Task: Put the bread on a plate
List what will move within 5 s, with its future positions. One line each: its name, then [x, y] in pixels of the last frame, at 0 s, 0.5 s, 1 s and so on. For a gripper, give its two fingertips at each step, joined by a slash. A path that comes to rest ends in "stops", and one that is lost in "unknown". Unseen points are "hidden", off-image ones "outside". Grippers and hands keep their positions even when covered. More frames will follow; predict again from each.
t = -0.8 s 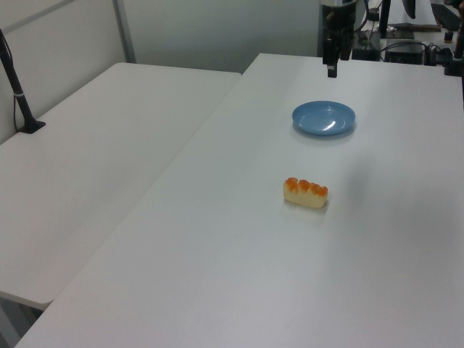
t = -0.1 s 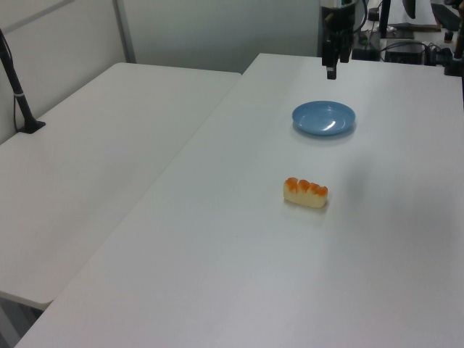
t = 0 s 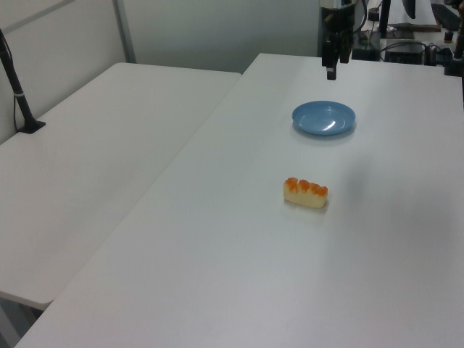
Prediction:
bread loaf: [305, 193] [305, 193] [305, 193] [305, 193] [305, 193] [306, 194] [304, 181] [311, 134] [321, 92] [322, 94] [319, 110]
gripper: [344, 65]/[332, 81] [343, 67]/[331, 82] [337, 90]/[327, 106] [321, 139]/[309, 157] [316, 171]/[305, 192] [316, 186]/[308, 203] [310, 191]/[307, 198] [321, 130]/[318, 135] [330, 90]/[325, 95] [330, 99]/[325, 104] [332, 101]/[320, 112]

